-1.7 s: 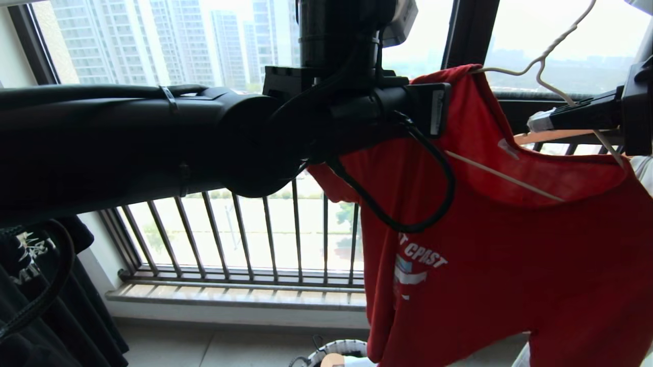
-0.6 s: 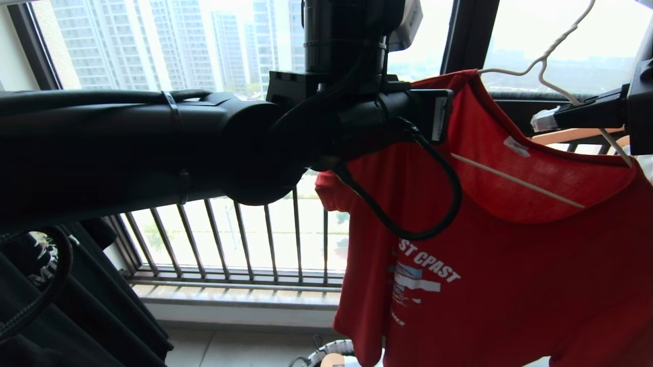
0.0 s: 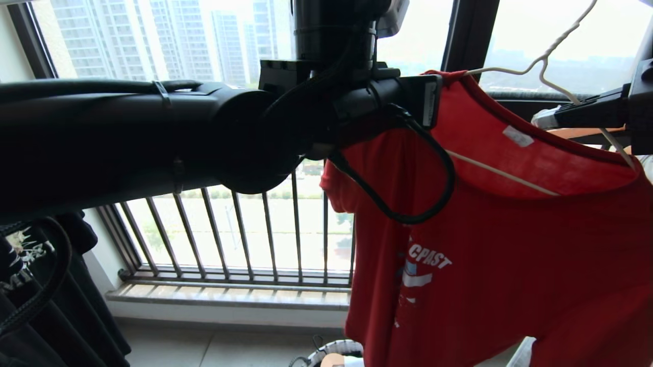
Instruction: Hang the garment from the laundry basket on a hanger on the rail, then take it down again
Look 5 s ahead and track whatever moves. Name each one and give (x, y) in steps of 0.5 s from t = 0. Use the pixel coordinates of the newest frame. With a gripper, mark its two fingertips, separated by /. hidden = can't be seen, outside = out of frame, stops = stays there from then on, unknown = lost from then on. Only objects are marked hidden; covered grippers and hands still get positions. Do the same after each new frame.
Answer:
red T-shirt: (502, 245) (498, 243) (495, 245) (494, 250) (500, 250) (523, 250) (546, 251) (568, 253) (521, 255) (477, 259) (471, 252)
white wire hanger: (533, 125) (534, 123) (533, 123) (530, 124) (530, 124) (549, 124) (565, 124) (579, 122) (553, 124) (527, 127) (521, 125)
robot's left gripper: (418, 89)/(420, 89) (393, 84)/(396, 84) (386, 82)/(406, 81) (368, 126)/(422, 130) (292, 151)/(364, 161) (194, 135)/(263, 139) (186, 150)/(254, 163) (158, 196)/(191, 210) outside outside outside
robot's right gripper: (534, 124)/(535, 123) (535, 125)/(536, 123) (535, 125)/(537, 124) (533, 127)/(534, 125) (532, 131)/(533, 130) (529, 147)/(547, 134) (620, 117)/outside outside outside outside outside

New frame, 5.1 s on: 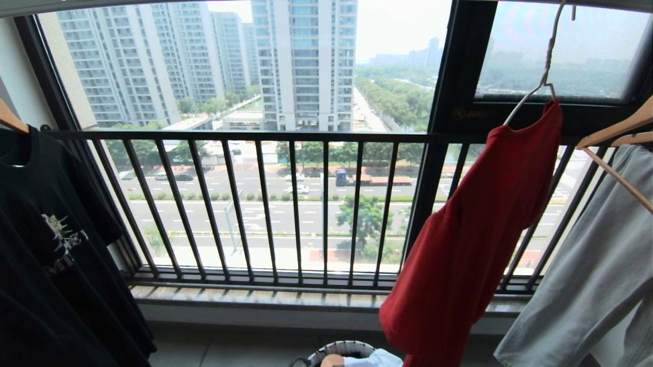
red T-shirt: (471, 250) (485, 243) (499, 237) (502, 237) (487, 248) (473, 262) (496, 258) (524, 249) (544, 248) (552, 251) (549, 253)
white wire hanger: (520, 124) (533, 121) (546, 118) (550, 119) (538, 123) (522, 128) (533, 127) (551, 124) (562, 122) (563, 123) (556, 125)

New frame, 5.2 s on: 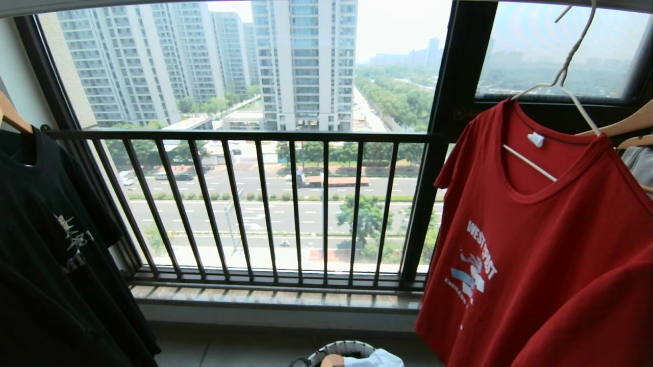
red T-shirt: (546, 253) (539, 253) (541, 249) (548, 245) (544, 242) (537, 240) (539, 235) (545, 230) (544, 230) (552, 230) (559, 230)
white wire hanger: (553, 126) (551, 126) (554, 124) (564, 123) (562, 120) (557, 117) (558, 114) (562, 110) (573, 106) (582, 104) (590, 102)
robot's right gripper: outside (580, 81)/(628, 79) (522, 95)/(575, 91) (512, 103)/(568, 98) (522, 104)/(559, 101) (540, 100)/(543, 99) (542, 98)/(545, 97) (550, 91)/(553, 91) (563, 83)/(567, 82) (571, 85)/(574, 84) (576, 80)/(579, 80)

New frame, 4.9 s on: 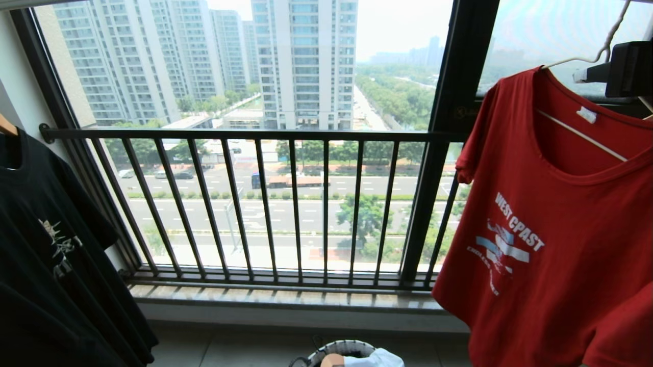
red T-shirt: (559, 230) (547, 226) (531, 226) (525, 218) (537, 215) (522, 251) (498, 279) (488, 280) (481, 280) (474, 283) (463, 284)
white wire hanger: (590, 102) (575, 100) (553, 104) (554, 101) (577, 95) (545, 133) (506, 162) (489, 171) (474, 180) (465, 183) (448, 184)
robot's left gripper: outside outside outside outside outside outside outside outside outside (88, 237)/(90, 237) (290, 187)/(292, 187)
robot's right gripper: (576, 80)/(579, 80) (556, 79)/(559, 79) (543, 84)/(546, 84) (543, 82)/(546, 82) (565, 61)/(568, 61) (529, 121)/(532, 121) (485, 142)/(487, 142) (468, 149)/(469, 148) (453, 160)/(455, 159) (446, 164)/(447, 163) (433, 162)/(434, 162)

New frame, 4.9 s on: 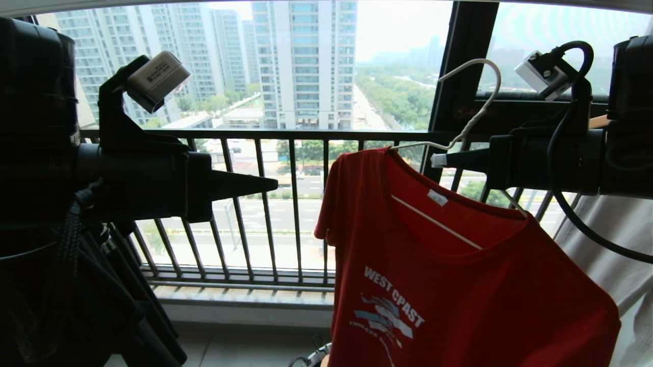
red T-shirt: (464, 283) (453, 285) (441, 291) (444, 291) (442, 291) (441, 291) (437, 287) (431, 280) stops
white wire hanger: (451, 183) (432, 189) (418, 197) (422, 197) (424, 196) (425, 196) (426, 194) (428, 192) (428, 190) stops
robot's left gripper: (274, 181)/(275, 181) (314, 193)/(338, 193) (304, 184)/(355, 181) (296, 187)/(354, 186) (286, 184)/(347, 183) (286, 175)/(323, 173) (287, 165)/(290, 165) (279, 148)/(281, 148) (279, 151)/(281, 150) (293, 158)/(294, 157) (288, 144)/(289, 143)
robot's right gripper: (435, 162)/(437, 162) (413, 169)/(415, 169) (398, 177)/(401, 177) (401, 176)/(403, 176) (404, 175)/(406, 175) (404, 174)/(406, 174) (406, 173)/(408, 173) (406, 174)/(408, 173) (407, 173)/(409, 173) stops

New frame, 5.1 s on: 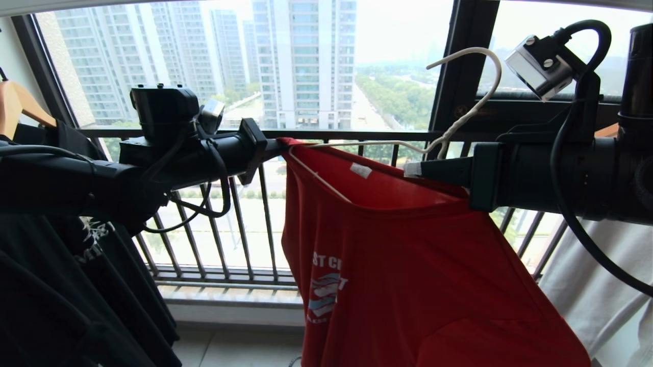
red T-shirt: (428, 275) (428, 280) (434, 280) (433, 287) (412, 275) (401, 274) (414, 280) (433, 275) (417, 281) (326, 328) (337, 326)
white wire hanger: (433, 188) (433, 197) (437, 194) (425, 165) (431, 143) (424, 145) (419, 149) (432, 135) (439, 129) (437, 134) (436, 136)
robot's left gripper: (287, 144)/(288, 143) (286, 146)/(287, 145) (295, 155)/(295, 153) (322, 176)/(323, 175) (336, 176)/(337, 174) (350, 177)/(351, 176) (387, 262)/(389, 262) (381, 324)/(383, 324) (366, 335)/(368, 336) (354, 276)/(356, 276) (357, 267)/(359, 267)
robot's right gripper: (412, 172)/(414, 172) (409, 184)/(411, 184) (413, 180)/(415, 179) (406, 149)/(408, 149) (419, 104)/(421, 105) (403, 119)/(405, 120) (405, 114)/(407, 116) (417, 99)/(419, 101) (424, 92)/(426, 93) (422, 97)/(424, 98) (423, 102)/(425, 103)

